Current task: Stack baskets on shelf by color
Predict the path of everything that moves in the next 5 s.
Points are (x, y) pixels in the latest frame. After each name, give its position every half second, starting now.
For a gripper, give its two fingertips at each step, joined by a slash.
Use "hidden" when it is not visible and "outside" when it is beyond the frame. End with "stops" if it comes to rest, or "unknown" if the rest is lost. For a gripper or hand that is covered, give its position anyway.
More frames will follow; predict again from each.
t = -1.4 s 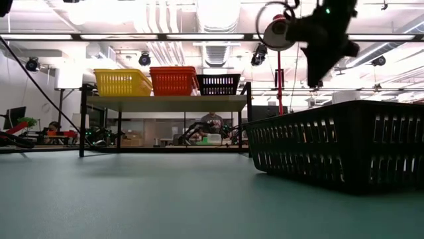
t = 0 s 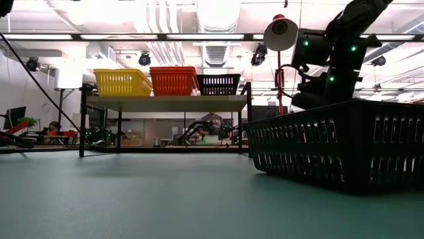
yellow plastic basket: (328, 141) (287, 101) (245, 61) (193, 85) (164, 131) (160, 144) (160, 144) (160, 144) (160, 144) (161, 144) (165, 126)
robot's left gripper: outside outside outside outside outside outside (172, 34)/(172, 34) (169, 77)/(169, 77) (175, 110)/(180, 109) (174, 133)/(178, 131) (173, 129)/(173, 129)
robot's right gripper: (319, 142)/(321, 142) (314, 105)/(314, 105) (283, 19)/(283, 19) (207, 93)/(207, 93) (174, 126)/(174, 125) (221, 87)/(218, 87) (247, 41)/(243, 44) (276, 25)/(271, 30) (281, 27)/(275, 32) (279, 30)/(275, 36) (280, 41)/(277, 44)

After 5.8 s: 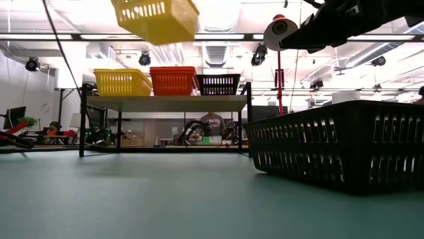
yellow plastic basket: (156, 13) (127, 16) (128, 37) (131, 53) (127, 64) (127, 64) (126, 64) (123, 70) (123, 79) stops
robot's left gripper: outside (118, 12)/(118, 12) (120, 32)/(120, 32) (123, 47)/(123, 47) (119, 58)/(119, 58) (120, 58)/(120, 58) (120, 57)/(120, 57) (122, 55)/(120, 56) (123, 52)/(121, 52) (118, 58)/(117, 58) (112, 75)/(112, 75)

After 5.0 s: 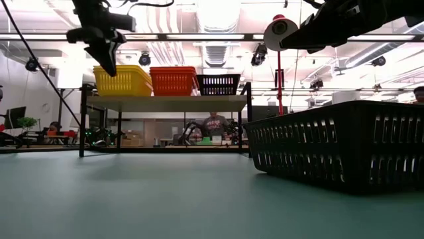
black plastic basket: (343, 146) (343, 146) (343, 146) (343, 146) (343, 146) (343, 146) (326, 121) (297, 81) (267, 40) (248, 33) (236, 50)
robot's left gripper: (112, 75)/(112, 75) (117, 75)/(117, 75) (138, 49)/(138, 49) outside outside outside outside outside outside outside outside
robot's right gripper: (280, 43)/(279, 44) (280, 43)/(279, 44) (288, 34)/(285, 36) outside/(295, 7) (416, 28)/(369, 52) outside/(405, 66) outside/(410, 128) (401, 110)/(399, 111) outside outside (221, 36)/(221, 36)

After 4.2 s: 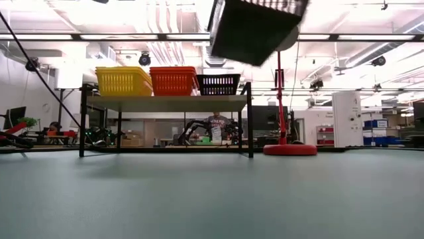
black plastic basket: (256, 23) (243, 40) (231, 57) (219, 72) (217, 79) (217, 83) stops
robot's right gripper: outside (221, 8)/(221, 8) (216, 46)/(216, 46) (213, 58)/(213, 58) (211, 63)/(212, 63) (213, 47)/(214, 48) (219, 8)/(218, 10) outside outside/(327, 2) outside outside

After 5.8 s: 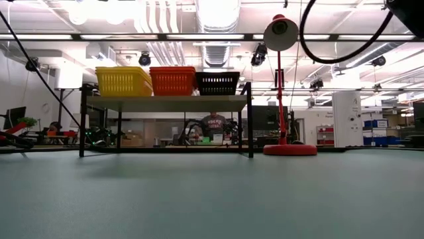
black plastic basket: hidden hidden (391, 129) (263, 118) (232, 124) (225, 135) (218, 145) (218, 145) (219, 143) (221, 124) (225, 72)
robot's left gripper: outside outside outside outside (161, 0)/outside (182, 0)/outside (223, 58)/(226, 53) (226, 112)/(230, 111) (225, 122)/(228, 121) (226, 138)/(226, 138) (223, 68)/(223, 68)
robot's right gripper: outside outside outside (255, 107)/(255, 107) (230, 108)/(229, 108) (246, 93)/(242, 96) (286, 31)/(280, 36) (311, 19)/(304, 27) (310, 27)/(304, 34) (311, 28)/(304, 34) (331, 38)/(325, 43)

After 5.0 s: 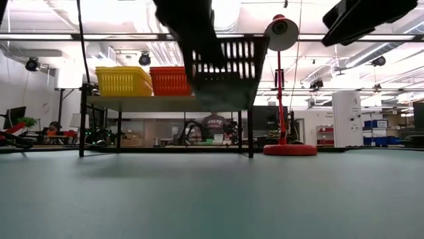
black plastic basket: (225, 72) (238, 16) (229, 39) (222, 60) (220, 66) (219, 69) (218, 78) stops
robot's left gripper: (223, 68)/(223, 68) (230, 6)/(230, 6) (225, 33)/(225, 33) (215, 61)/(215, 61) (217, 64)/(217, 64) (216, 68)/(216, 68) (217, 67)/(217, 67) (220, 46)/(219, 45) (204, 59)/(204, 60) (206, 60)/(206, 61) outside
robot's right gripper: (331, 38)/(325, 43) (361, 11)/(352, 18) (363, 13)/(354, 19) (363, 13)/(354, 19) (363, 13)/(354, 19) (363, 13)/(354, 19) (363, 13)/(354, 19) (363, 14)/(354, 19) (363, 14)/(354, 19) (364, 16)/(355, 21) (356, 28)/(347, 31)

